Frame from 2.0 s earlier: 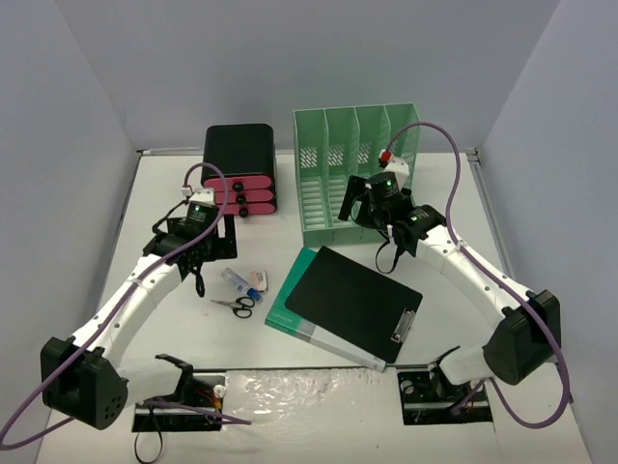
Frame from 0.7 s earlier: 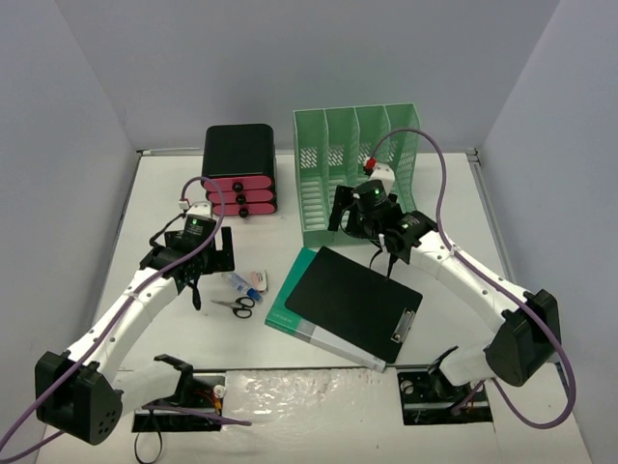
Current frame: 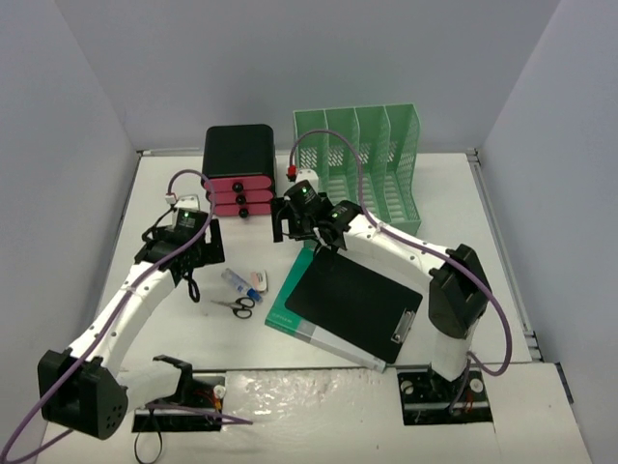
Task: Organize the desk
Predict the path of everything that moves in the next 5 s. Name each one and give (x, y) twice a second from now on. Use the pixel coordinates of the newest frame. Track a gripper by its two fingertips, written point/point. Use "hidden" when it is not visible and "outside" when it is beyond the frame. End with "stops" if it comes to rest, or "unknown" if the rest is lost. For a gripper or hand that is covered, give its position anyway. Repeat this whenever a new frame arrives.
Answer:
green file rack: (357, 176) (357, 176) (357, 176) (361, 172) (362, 169) (362, 169) (365, 167) (373, 167) (382, 166) stops
robot's left gripper: (174, 259)/(212, 253) (170, 230)/(207, 221) stops
robot's right gripper: (277, 232)/(309, 227) (252, 194)/(285, 188) (262, 163)/(294, 164) (272, 156)/(302, 159) (294, 164)/(324, 168) (302, 179)/(332, 183) (326, 184)/(356, 190) (342, 183)/(371, 191) (354, 180)/(383, 189) (347, 163)/(376, 172) (329, 165)/(361, 174)

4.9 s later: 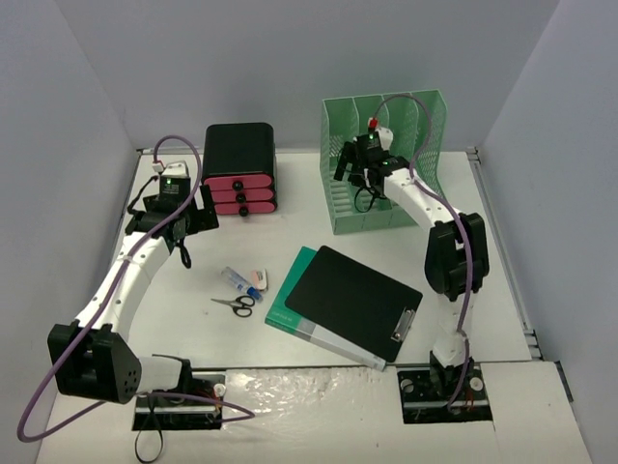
robot's left gripper: (172, 229)/(209, 221) (174, 227)/(210, 219) (176, 227)/(213, 218) (183, 225)/(218, 216) (191, 218)/(225, 209) (207, 216)/(238, 206) (210, 197)/(241, 188) (216, 194)/(246, 186) (231, 189)/(244, 184) (234, 187)/(242, 185) (233, 192)/(241, 189)
robot's right gripper: (340, 177)/(370, 186) (309, 162)/(342, 169) (273, 162)/(305, 166) (258, 167)/(287, 171) (249, 163)/(274, 169) stops

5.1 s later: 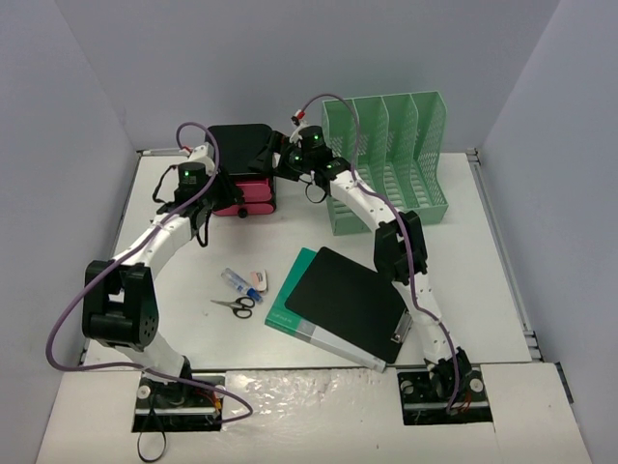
pink drawer with black knob: (237, 179) (237, 191) (236, 196) stops
robot's left gripper: (233, 195)/(241, 192) (231, 209)/(239, 207) (229, 216)/(238, 213) (215, 215)/(246, 207) (189, 216)/(224, 208) (180, 233)/(215, 220) (170, 246)/(204, 229) (188, 278)/(219, 258) (212, 294)/(243, 277) (217, 287)/(241, 273) (226, 282)/(244, 272)
robot's right gripper: (251, 165)/(272, 172) (251, 165)/(272, 172) (251, 165)/(272, 172) (251, 166)/(272, 173) (261, 169)/(284, 176) (281, 187)/(308, 193) (266, 236)/(296, 231) (273, 235)/(304, 228) (281, 211)/(314, 207) (293, 202)/(326, 199) (297, 200)/(330, 198)

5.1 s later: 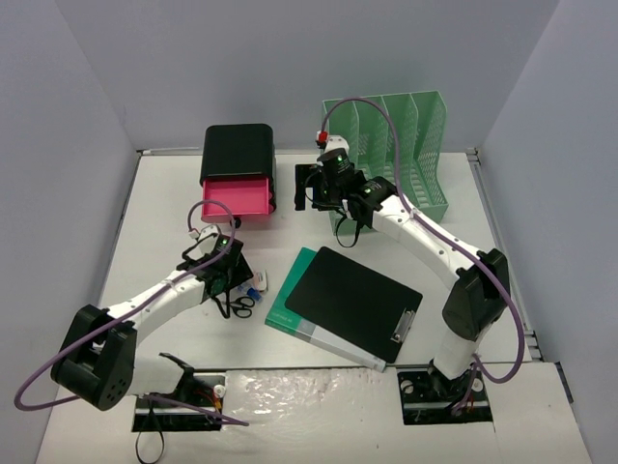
clear glue bottle with blue cap: (241, 285) (239, 285) (239, 285) (234, 284) (220, 279) (225, 252) (238, 220) (240, 204) (238, 198) (238, 203) (238, 210)
robot's left gripper: (227, 282)/(245, 273) (231, 290)/(245, 283) (235, 288)/(243, 283) (228, 285)/(238, 281) (210, 286)/(220, 281) (216, 245)/(227, 240) (234, 217)/(244, 212) (240, 202)/(249, 196) (236, 195)/(243, 187) (235, 205)/(240, 197) (240, 205)/(245, 197)
robot's right gripper: (297, 200)/(330, 198) (298, 201)/(331, 199) (300, 202)/(333, 199) (301, 205)/(334, 202) (300, 205)/(333, 202) (299, 206)/(332, 203) (302, 204)/(335, 201) (306, 205)/(341, 202) (313, 211)/(348, 207) (316, 215)/(351, 209) (317, 216)/(351, 209)

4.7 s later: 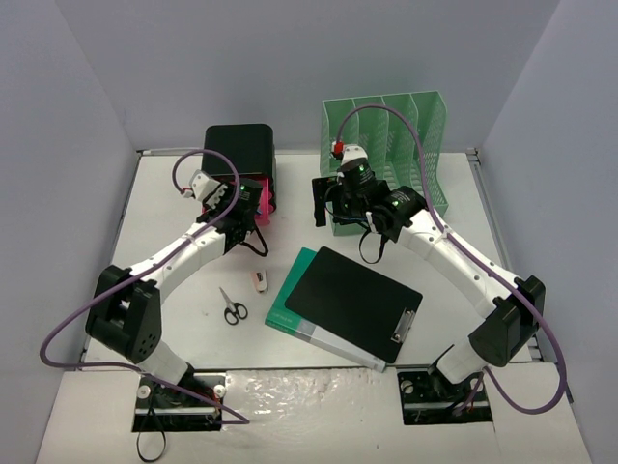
clear glue bottle with blue cap: (239, 208) (237, 212) (235, 216) (234, 219) (234, 220) (234, 221) (234, 221) (234, 221) (234, 221) (234, 221) (233, 216)
robot's left gripper: (238, 204)/(243, 196) (240, 204)/(245, 196) (234, 201)/(246, 184) (234, 182)/(250, 166) (210, 172)/(230, 158) (202, 146)/(226, 136) (195, 161)/(220, 153) stops
robot's right gripper: (316, 215)/(351, 209) (317, 216)/(352, 209) (317, 216)/(352, 210) (310, 209)/(346, 202) (290, 196)/(323, 191) (277, 203)/(310, 198) (270, 213)/(301, 208) (259, 230)/(288, 226) (249, 242)/(278, 238) (252, 241)/(282, 237) (244, 234)/(274, 228)

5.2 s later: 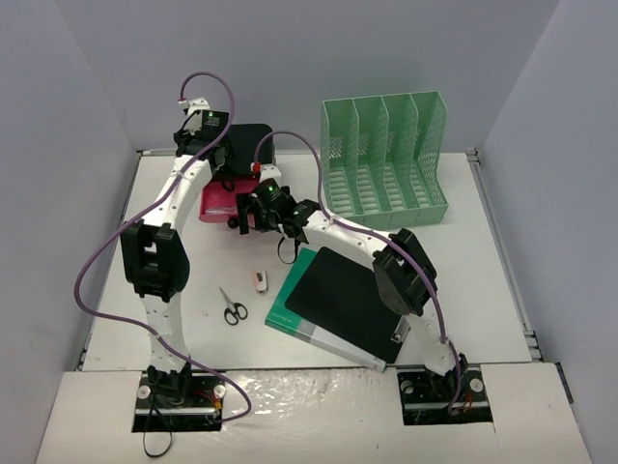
pink drawer with black knob: (234, 198) (236, 181) (237, 172) (238, 171) stops
robot's right gripper: (242, 223)/(273, 217) (245, 200)/(277, 196) (251, 192)/(282, 190) (247, 190)/(279, 187) (258, 195)/(290, 193) (239, 213)/(270, 208) (231, 215)/(259, 209) (226, 199)/(252, 195) (232, 205)/(255, 200) (237, 200)/(248, 198) (239, 205)/(248, 203)

